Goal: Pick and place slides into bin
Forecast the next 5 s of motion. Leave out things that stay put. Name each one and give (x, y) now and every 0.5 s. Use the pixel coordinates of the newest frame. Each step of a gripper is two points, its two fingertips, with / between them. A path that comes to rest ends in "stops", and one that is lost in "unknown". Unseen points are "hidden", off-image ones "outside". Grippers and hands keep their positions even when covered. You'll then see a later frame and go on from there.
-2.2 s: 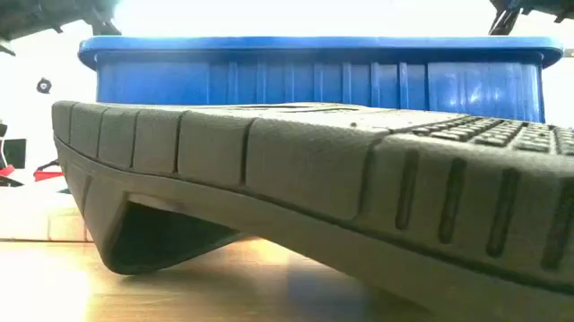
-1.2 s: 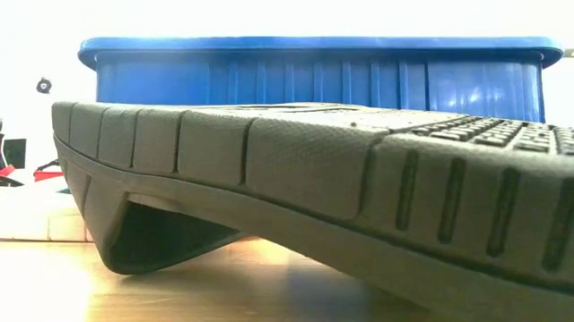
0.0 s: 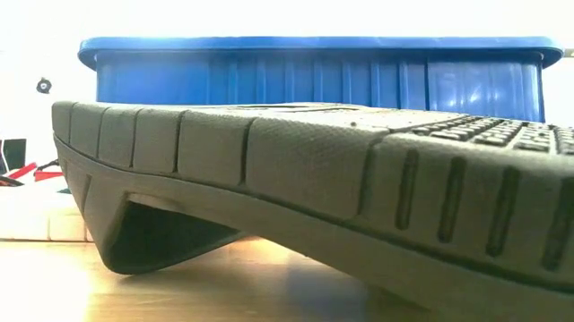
left gripper: outside outside outside outside outside outside outside outside outside (253, 0)/(300, 13) (254, 57)/(307, 72)

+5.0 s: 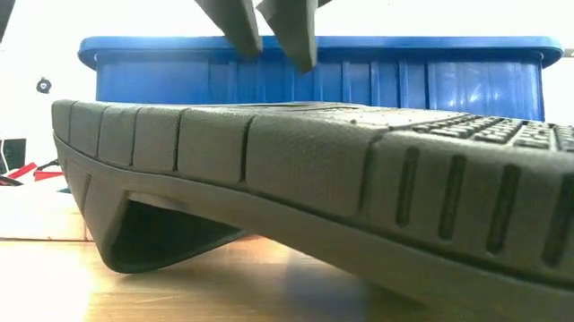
dark olive slide sandal: (321, 195) (321, 195) (322, 198) (322, 201) (319, 205) (315, 210) (314, 212) (313, 213) (311, 213) stops
left gripper: (254, 57)/(307, 72) (251, 83)/(303, 90) (240, 98)/(296, 103) (231, 115)/(289, 117) (220, 119)/(279, 123) (205, 124)/(267, 129) (201, 127)/(263, 133) (200, 128)/(262, 136) (204, 129)/(257, 137) (211, 130)/(250, 138) (226, 129)/(252, 136)

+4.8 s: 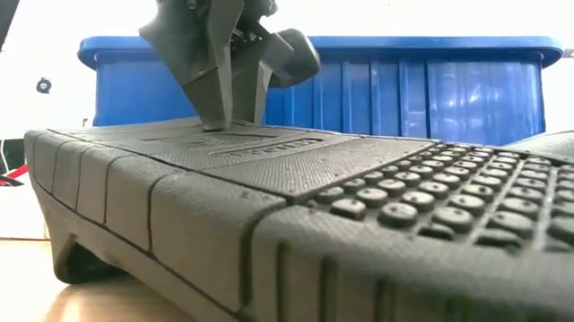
dark olive slide sandal: (308, 214) (310, 214) (305, 199) (310, 199) (312, 200) (313, 202) (314, 207) (314, 212) stops
left gripper: (216, 131)/(248, 139) (241, 126)/(257, 132) (236, 100)/(252, 106) (276, 73)/(283, 76) (258, 85)/(290, 88) (226, 105)/(290, 110) (209, 121)/(290, 129) (203, 133)/(289, 141) (211, 140)/(285, 147) (225, 142)/(283, 152) (230, 140)/(292, 155)

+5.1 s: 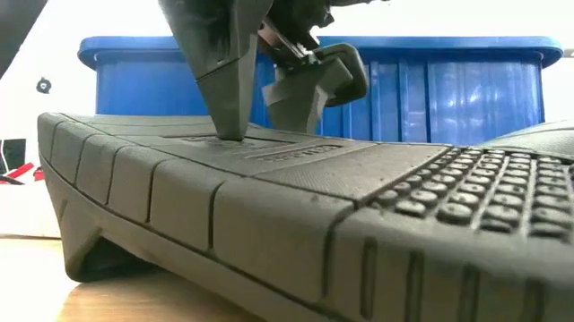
dark olive slide sandal: (313, 213) (313, 213) (312, 216) (312, 215) (257, 175) (227, 156) (233, 163) (233, 163) (233, 163) (229, 166) (221, 171)
left gripper: (231, 140)/(294, 156) (262, 146)/(321, 166) (266, 153)/(312, 164) (278, 149)/(309, 158) (252, 108)/(272, 114) (254, 47)/(263, 49) (273, 25)/(282, 28) (271, 61)/(288, 71) (269, 97)/(295, 114) (262, 120)/(294, 136) (252, 134)/(287, 144)

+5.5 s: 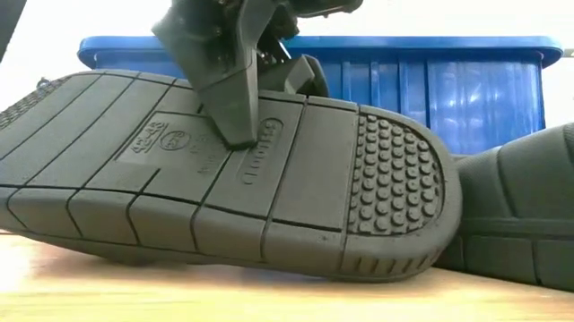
dark olive slide sandal: (213, 176) (239, 77) hidden hidden hidden hidden (377, 4) (371, 7) (359, 13) (351, 22) (367, 34)
left gripper: (241, 148)/(280, 152) (246, 44)/(272, 55) outside outside outside outside outside outside outside (345, 17)/(356, 21) (359, 34)/(371, 38)

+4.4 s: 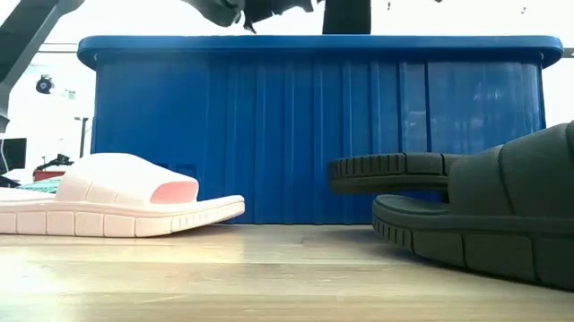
dark olive slide sandal: (347, 20) (364, 32) (378, 41) (387, 47) (393, 52) (396, 56) (395, 63) (396, 80) (396, 87) hidden hidden
left gripper: (342, 13)/(352, 18) (357, 31)/(369, 36) (369, 43)/(380, 46) (377, 51)/(388, 55) (382, 56)/(393, 60) (385, 60)/(397, 64) (383, 68)/(395, 72) (384, 86)/(396, 89) (384, 92)/(396, 96) (377, 114)/(390, 118) (375, 123)/(395, 126)

